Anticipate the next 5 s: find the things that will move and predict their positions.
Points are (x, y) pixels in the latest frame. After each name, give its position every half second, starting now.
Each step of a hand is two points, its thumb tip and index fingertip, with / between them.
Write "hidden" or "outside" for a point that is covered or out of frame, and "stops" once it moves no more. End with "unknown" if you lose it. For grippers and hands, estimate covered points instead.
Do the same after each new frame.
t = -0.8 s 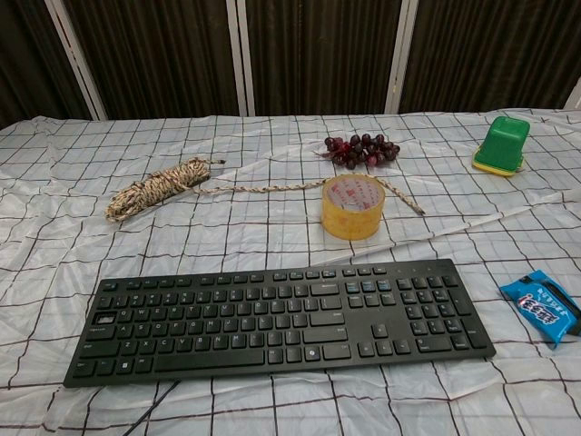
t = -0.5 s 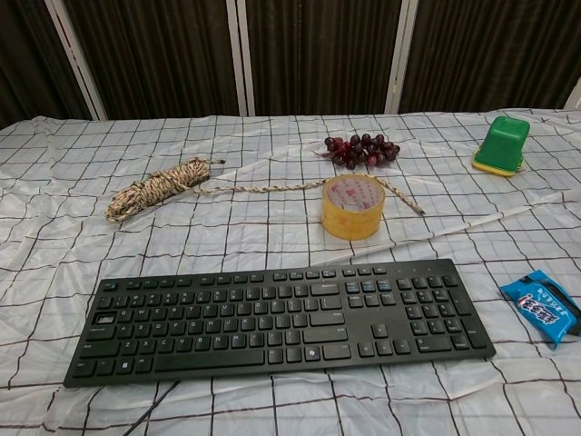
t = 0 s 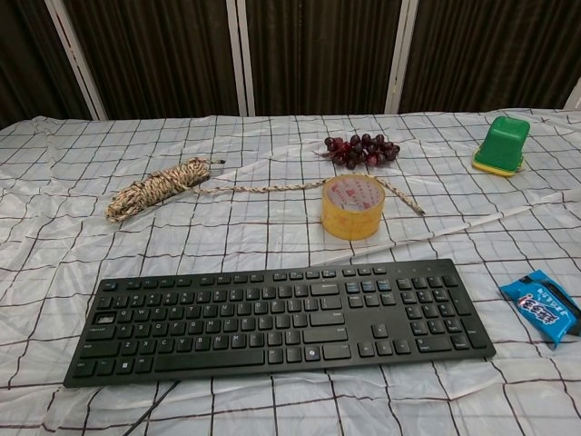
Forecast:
five-fingered robot hand: outside outside (536, 306)/(479, 238) (517, 322)/(462, 270) (492, 334)/(443, 293) (479, 338)/(434, 294) (470, 341)/(428, 292) (467, 343)/(426, 292) (466, 353)/(424, 294) (440, 317)/(406, 259) (493, 235)/(453, 152)

